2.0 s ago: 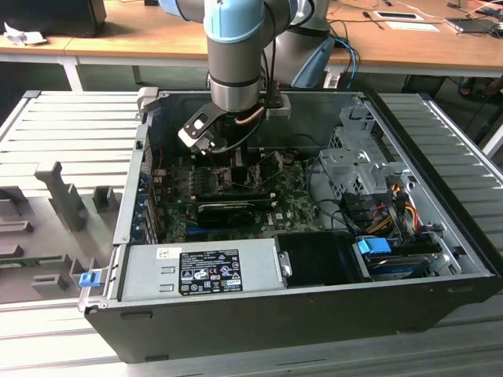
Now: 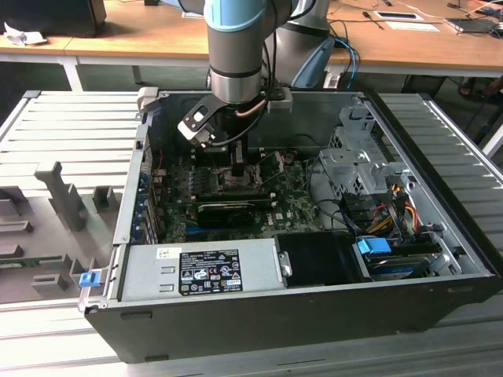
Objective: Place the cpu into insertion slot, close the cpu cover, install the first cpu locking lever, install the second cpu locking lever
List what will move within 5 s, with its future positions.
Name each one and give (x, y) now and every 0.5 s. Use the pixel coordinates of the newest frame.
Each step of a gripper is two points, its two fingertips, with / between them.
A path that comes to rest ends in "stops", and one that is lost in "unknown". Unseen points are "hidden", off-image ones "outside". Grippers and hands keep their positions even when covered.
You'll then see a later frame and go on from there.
gripper: (239, 180)/(238, 172) (239, 174)/(239, 174) (240, 173)/(240, 173) (240, 170)/(240, 170) (240, 169)/(240, 169) (241, 166)/(241, 166) (241, 165)/(241, 164) (241, 163)/(241, 163) (241, 159)/(241, 159) (245, 159)/(245, 158) (247, 157)/(247, 157)

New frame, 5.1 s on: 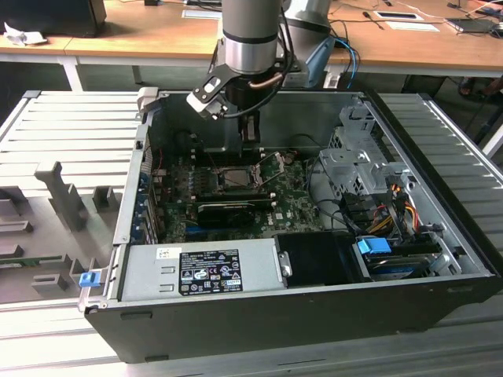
gripper: (248, 156)/(248, 156) (249, 153)/(249, 153) (252, 152)/(252, 151) (254, 150)/(254, 150) (258, 150)/(258, 150) (269, 149)/(269, 149) (278, 149)/(278, 149) (283, 150)/(282, 150) (287, 155)/(287, 155) (294, 160)/(294, 159) (288, 161)/(288, 161)

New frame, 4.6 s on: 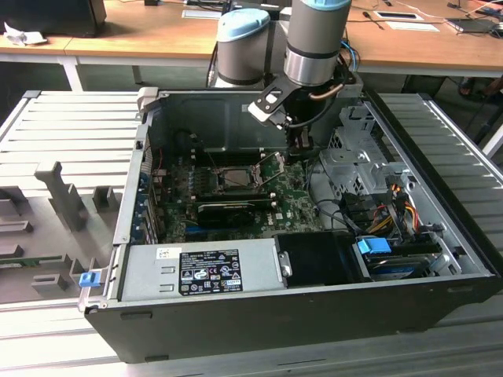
metal CPU socket cover: (270, 168) (267, 168) (263, 167) (259, 166) (248, 170) (239, 175) stops
gripper: (293, 161)/(293, 161) (288, 161)/(288, 161) (283, 162)/(283, 161) (270, 163)/(270, 162) (256, 165)/(256, 164) (247, 169)/(247, 169) (238, 169)/(238, 169) (235, 169)/(235, 169) (234, 168)/(234, 168) (234, 162)/(234, 162) (234, 157)/(234, 157)

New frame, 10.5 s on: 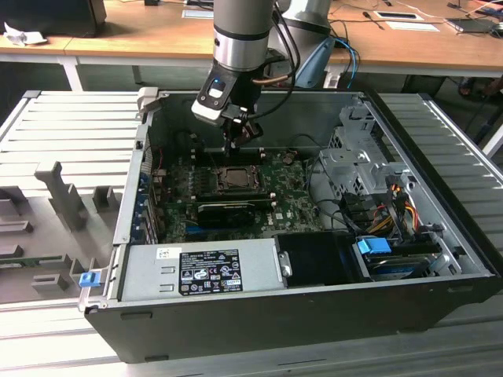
gripper: (232, 155)/(232, 155) (232, 155)/(232, 155) (232, 155)/(232, 155) (232, 155)/(232, 155) (232, 156)/(231, 155) (237, 154)/(237, 154) (238, 154)/(238, 154) (234, 156)/(234, 156) (233, 156)/(233, 156) (228, 157)/(228, 157) (218, 157)/(217, 157)

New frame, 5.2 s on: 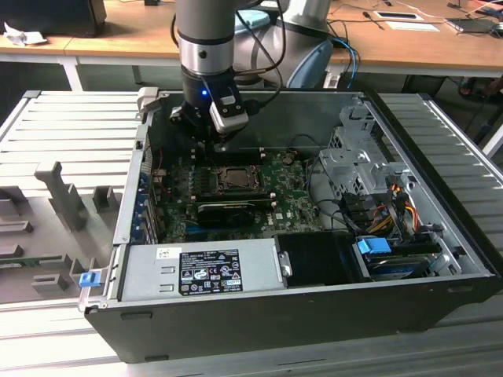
metal CPU locking lever: (207, 153) (207, 153) (207, 153) (207, 153) (208, 153) (212, 152) (218, 151) (233, 160) stops
gripper: (211, 157)/(210, 157) (198, 157)/(198, 157) (189, 157)/(189, 157) (195, 155)/(194, 155) (196, 152)/(196, 152) (202, 150)/(202, 150) (213, 149)/(212, 149) (221, 150)/(221, 150) (221, 150)/(221, 150) (222, 154)/(221, 154) (223, 155)/(222, 155)

